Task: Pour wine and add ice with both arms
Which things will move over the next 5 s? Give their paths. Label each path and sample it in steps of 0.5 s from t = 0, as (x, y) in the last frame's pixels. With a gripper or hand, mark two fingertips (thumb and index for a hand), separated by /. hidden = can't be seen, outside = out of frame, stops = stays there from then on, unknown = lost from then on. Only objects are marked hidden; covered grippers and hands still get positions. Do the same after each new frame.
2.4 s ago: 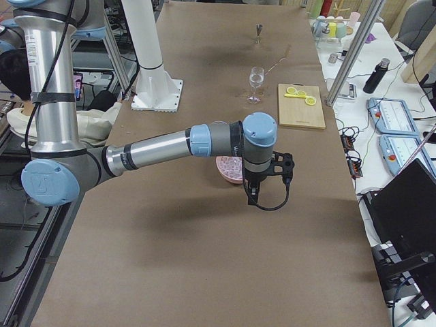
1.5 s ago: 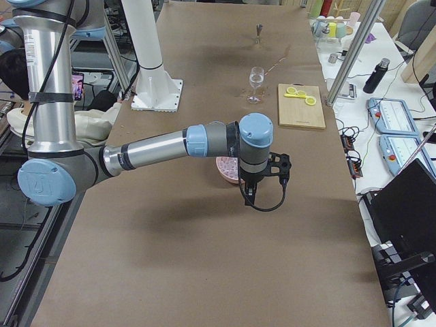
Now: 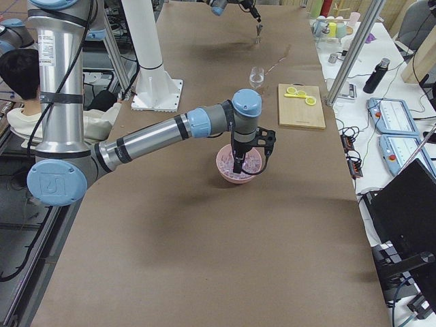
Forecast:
steel jigger: (259, 33) (259, 33) (259, 33) (259, 33) (259, 33) (259, 33) (260, 33) (260, 32) (264, 24) (262, 29) (260, 34)
robot's left gripper: (258, 18)/(258, 22) (256, 25)/(256, 29) (254, 28)/(254, 34) (255, 31)/(255, 37) (258, 34)/(258, 38) (258, 35)/(258, 37) (258, 35)/(257, 36) (259, 33)/(259, 35) (263, 27)/(263, 28) (272, 22)/(272, 24) (268, 34)/(268, 37)
robot's right gripper: (242, 152)/(238, 171) (248, 146)/(244, 163) (248, 148)/(242, 164) (243, 148)/(236, 164) (236, 153)/(231, 169) (233, 153)/(229, 168) (230, 154)/(226, 169) (227, 156)/(223, 171) (224, 158)/(221, 171) (225, 155)/(223, 167) (225, 155)/(223, 165)

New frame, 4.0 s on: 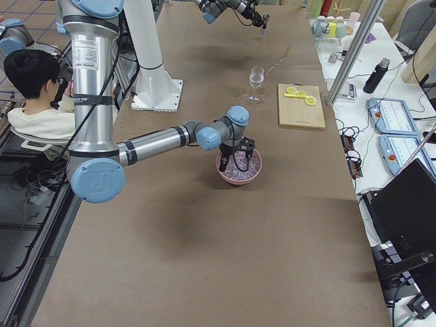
steel jigger: (264, 24) (262, 29) (259, 35) (257, 40) (257, 45) (258, 49) (259, 51) (260, 54) stops
robot's left gripper: (264, 26)/(263, 28) (272, 23)/(273, 25) (267, 35)/(267, 38) (257, 41)/(257, 45) (256, 46)/(256, 50) (258, 49)/(257, 53) stops
robot's right gripper: (224, 157)/(221, 171) (225, 155)/(223, 167) (225, 155)/(223, 165) (225, 157)/(223, 164) (225, 159)/(224, 166) (226, 156)/(225, 161) (228, 152)/(227, 156) (228, 152)/(225, 160) stops

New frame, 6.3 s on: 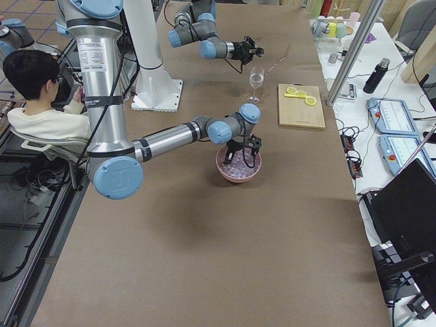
steel jigger: (258, 52) (261, 32) (271, 24) (270, 27) (270, 29) (268, 30) (265, 29) (260, 27) stops
clear ice cube: (225, 163) (225, 163) (226, 163) (230, 156) (235, 148) (243, 128) (253, 110) (266, 96) (271, 82) (272, 72) (267, 71)
hand on the left: (80, 88)/(83, 87) (77, 85)/(81, 85) (69, 82)/(74, 82) stops
robot's left gripper: (257, 48)/(257, 52) (259, 31)/(259, 35) (269, 25)/(269, 28) (268, 26)/(268, 29) (269, 31)/(268, 33) (269, 33)/(269, 35) (261, 30)/(261, 32) (259, 27)/(259, 29) stops
robot's right gripper: (228, 156)/(226, 163) (227, 159)/(226, 162) (227, 158)/(226, 161) (233, 151)/(232, 155) (238, 145)/(237, 148) (245, 124)/(244, 127) (258, 109)/(257, 112) (271, 95)/(269, 98) (277, 81)/(276, 84) (278, 70)/(276, 73) (273, 64)/(271, 66)

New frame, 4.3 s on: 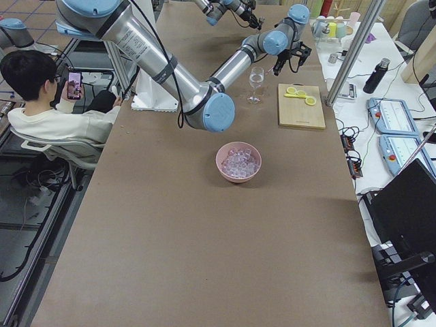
clear ice cube: (273, 73) (269, 72) (265, 70) (261, 69) (259, 68) (258, 72) (257, 76) stops
robot's left gripper: (259, 27)/(258, 29) (258, 27)/(258, 29) (258, 26)/(258, 28) (258, 25)/(258, 28) (256, 23)/(256, 28) (245, 15)/(244, 22) (236, 9)/(235, 14) outside/(242, 2) outside/(245, 1) outside outside
robot's right gripper: (277, 73)/(276, 75) (276, 65)/(274, 68) (268, 67)/(267, 70) (266, 67)/(264, 69) (264, 66)/(262, 68) (260, 66)/(258, 69) (260, 67)/(258, 70) (262, 62)/(256, 71) (268, 64)/(262, 76) (275, 88)/(271, 101) (271, 122)/(270, 138)

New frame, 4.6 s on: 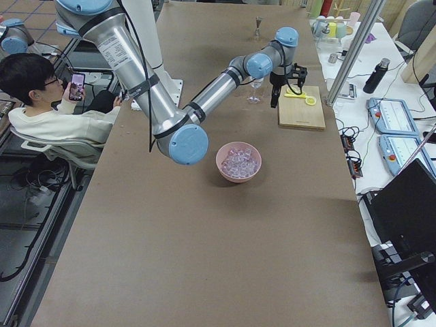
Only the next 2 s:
robot's right gripper: (276, 94)/(273, 108) (267, 129)/(267, 145) (249, 161)/(249, 181) (228, 192)/(227, 215) (215, 216)/(214, 241)

